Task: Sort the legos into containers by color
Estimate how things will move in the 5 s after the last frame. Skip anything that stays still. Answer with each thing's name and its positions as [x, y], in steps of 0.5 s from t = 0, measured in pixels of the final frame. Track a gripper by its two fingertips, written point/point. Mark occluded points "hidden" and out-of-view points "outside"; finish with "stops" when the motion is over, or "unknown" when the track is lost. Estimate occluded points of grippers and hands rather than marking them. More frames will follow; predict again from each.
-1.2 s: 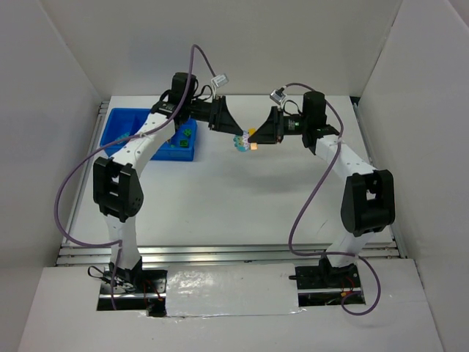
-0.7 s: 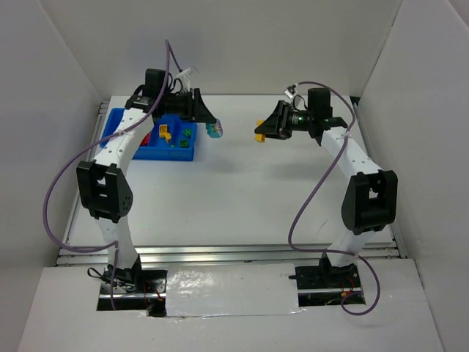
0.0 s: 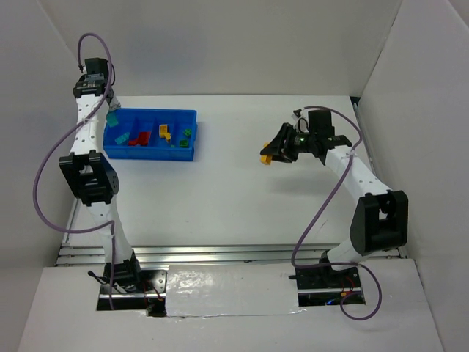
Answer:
teal rounded lego piece: [112, 118] [112, 122] [117, 129] [120, 127] [119, 129] [119, 129] [119, 129] hidden hidden hidden hidden
long yellow lego brick: [266, 153] [264, 154] [259, 153] [256, 148] [248, 142] [239, 142] [238, 139] [221, 111] [169, 119] [160, 127] [162, 137]
robot's left gripper: [101, 112]/[111, 109] [102, 116]/[111, 114] [100, 116]/[115, 111] [113, 113]/[133, 104] [218, 110]/[228, 107] [241, 133]/[241, 129] [240, 129]/[239, 128] [224, 107]/[225, 107] [157, 106]/[165, 105] [151, 121]/[161, 119] [146, 108]/[168, 104]
robot's right gripper: [261, 153]/[266, 157] [259, 155]/[264, 158] [254, 153]/[259, 156] [251, 150]/[256, 153] [242, 142]/[247, 145] [235, 142]/[235, 143] [234, 139]/[234, 140] [232, 145]/[235, 146] [243, 158]/[258, 159] [246, 161]/[262, 162] [248, 152]/[267, 154]

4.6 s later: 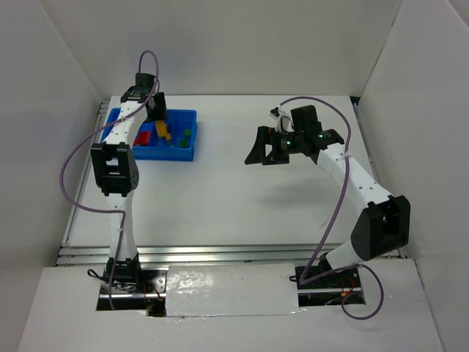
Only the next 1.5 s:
long yellow lego brick: [160, 128] [163, 139] stops
robot's left gripper: [149, 121]/[164, 119] [146, 104]/[169, 101] [131, 144]/[157, 140] [98, 175]/[128, 165]
robot's right gripper: [246, 162]/[262, 163] [251, 147]/[271, 149] [304, 129]/[333, 135] [336, 164]/[365, 171]

